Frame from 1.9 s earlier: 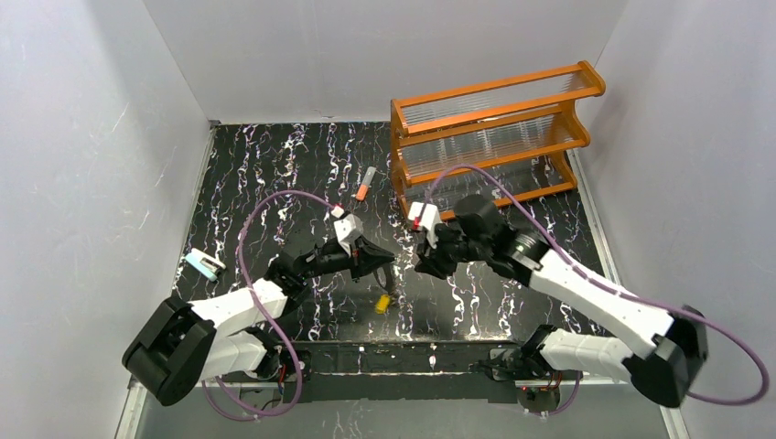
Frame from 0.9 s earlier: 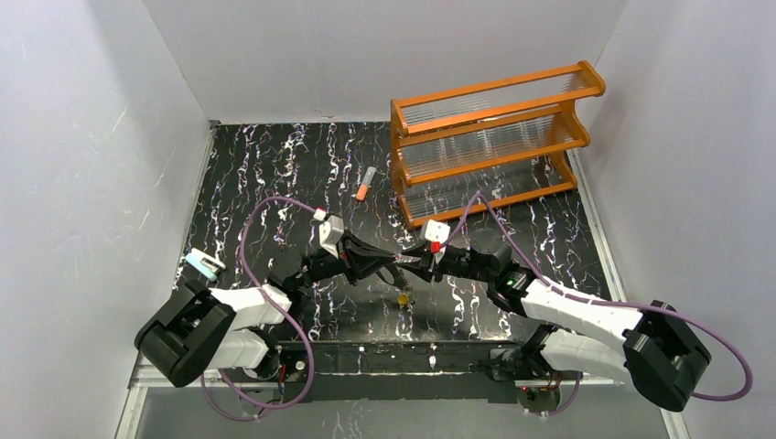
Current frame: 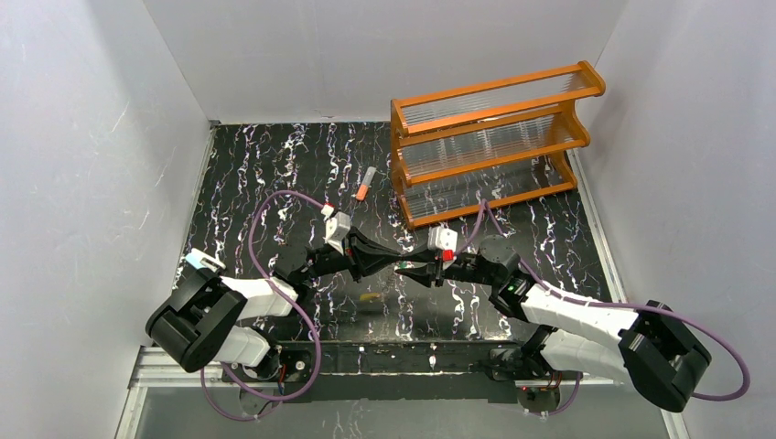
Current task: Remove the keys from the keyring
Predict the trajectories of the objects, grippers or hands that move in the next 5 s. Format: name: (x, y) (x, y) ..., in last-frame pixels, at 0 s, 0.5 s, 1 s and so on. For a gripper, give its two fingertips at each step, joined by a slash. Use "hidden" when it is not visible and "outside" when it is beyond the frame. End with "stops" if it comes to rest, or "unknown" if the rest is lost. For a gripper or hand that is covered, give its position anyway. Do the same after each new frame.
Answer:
large flat metal keyring: (388, 270) (395, 278) (397, 280) (404, 277) (404, 277) (405, 278) (406, 278) (406, 276) (404, 278) (396, 274) (386, 267)
key with yellow tag: (371, 296) (397, 314) (389, 303) (405, 305) (406, 308) (404, 310) (405, 308) (404, 305) (405, 308) (403, 302) (400, 293)
robot's left gripper: (400, 253)/(401, 255) (401, 254)/(401, 256) (392, 244)/(394, 255) (394, 245)/(396, 259) (397, 250)/(399, 263) (406, 258)/(406, 265) (407, 262)/(407, 264) (405, 257)/(406, 259) (404, 262)/(405, 264) (404, 264)/(404, 266) (382, 245)/(384, 246)
robot's right gripper: (394, 269)/(397, 257) (397, 261)/(397, 261) (400, 260)/(400, 260) (407, 262)/(407, 262) (408, 266)/(408, 266) (407, 267)/(407, 267) (408, 267)/(408, 265) (413, 258)/(416, 248) (410, 272)/(412, 261) (401, 273)/(403, 262) (411, 271)/(418, 259)

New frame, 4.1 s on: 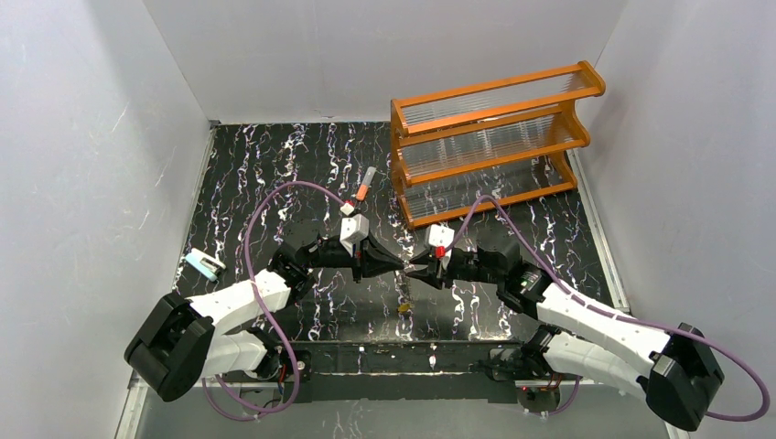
large flat metal keyring: (404, 279) (393, 272) (383, 266) (373, 259) (372, 258) (370, 256) (367, 254) (364, 253) (360, 257) (364, 279) (385, 276)
key with yellow tag: (405, 308) (402, 300) (399, 291) (396, 283) (393, 280) hidden hidden hidden hidden hidden hidden
robot's left gripper: (404, 263)/(404, 265) (401, 261)/(401, 263) (377, 242)/(378, 244) (372, 239)/(374, 241) (371, 237)/(372, 238) (368, 235)/(370, 236) (362, 233)/(363, 234) (357, 231)/(358, 232) (347, 228)/(351, 229) (318, 213)/(348, 224) (334, 215)/(365, 237)
robot's right gripper: (406, 272)/(409, 261) (403, 269)/(406, 258) (410, 273)/(417, 262) (402, 282)/(409, 271) (392, 287)/(400, 271) (380, 278)/(389, 264) (385, 276)/(393, 265) (391, 274)/(392, 272) (390, 280)/(390, 280) (391, 260)/(391, 260) (398, 256)/(398, 256)

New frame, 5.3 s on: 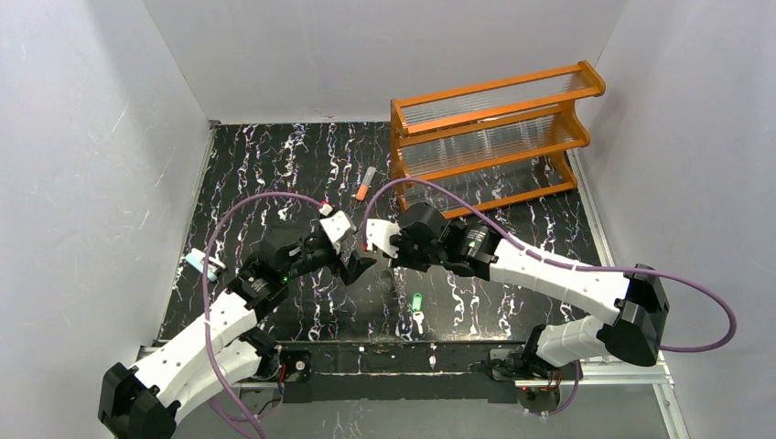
robot's left gripper: (358, 231)/(376, 259) (372, 244)/(382, 269) (375, 243)/(385, 265) (358, 239)/(372, 253) (368, 254)/(381, 264) (367, 254)/(381, 266) (369, 250)/(382, 260) (377, 251)/(382, 255) (381, 256)/(383, 257) (382, 261)/(383, 262) (384, 265)/(385, 266)
robot's right gripper: (401, 255)/(401, 255) (401, 260)/(401, 260) (400, 261)/(400, 261) (393, 258)/(393, 258) (396, 259)/(396, 259) (388, 245)/(388, 245) (385, 248)/(385, 248) (383, 250)/(383, 250) (405, 252)/(405, 252) (403, 256)/(403, 256) (395, 271)/(395, 271)

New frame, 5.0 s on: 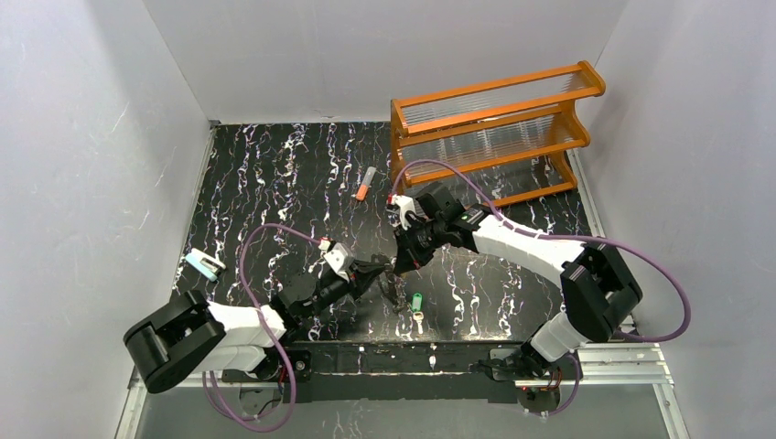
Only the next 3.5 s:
large flat metal keyring: (389, 284) (380, 289) (377, 282) (375, 275) (373, 269) stops
key with yellow tag: (396, 267) (389, 268) (402, 267) (415, 265) (427, 264) (430, 276) stops
robot's left gripper: (384, 264)/(385, 266) (373, 260)/(375, 261) (365, 260)/(371, 265) (356, 241)/(376, 251) (299, 219)/(339, 224) (267, 227)/(310, 228) (245, 225)/(288, 219) (201, 242)/(240, 228)
robot's right gripper: (394, 271)/(394, 271) (392, 269)/(392, 269) (394, 263)/(394, 263) (414, 255)/(414, 255) (430, 265)/(430, 265) (428, 275)/(433, 273) (437, 257)/(466, 250) (493, 227)/(529, 224)

